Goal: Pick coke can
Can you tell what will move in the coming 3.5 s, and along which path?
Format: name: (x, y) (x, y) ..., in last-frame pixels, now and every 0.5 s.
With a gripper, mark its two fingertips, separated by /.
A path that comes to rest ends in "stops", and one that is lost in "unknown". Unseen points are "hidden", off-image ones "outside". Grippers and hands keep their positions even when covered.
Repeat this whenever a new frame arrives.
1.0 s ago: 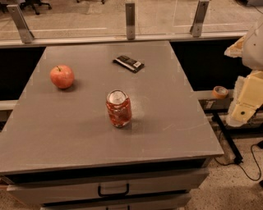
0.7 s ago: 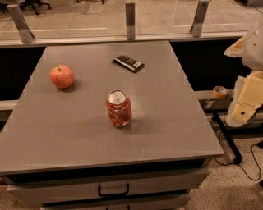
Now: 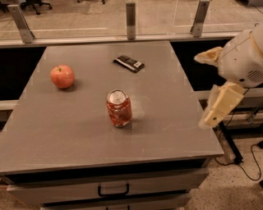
red coke can: (119, 109) (119, 109) (119, 109) (119, 109) (119, 109) (117, 100) (114, 91) (112, 84)
robot gripper: (196, 59)/(202, 126) (175, 59)/(177, 125) (168, 65)/(166, 128) (149, 77)/(144, 130) (129, 85)/(125, 127) (122, 81)/(118, 116) (115, 78)/(111, 104) (110, 75)/(106, 97)

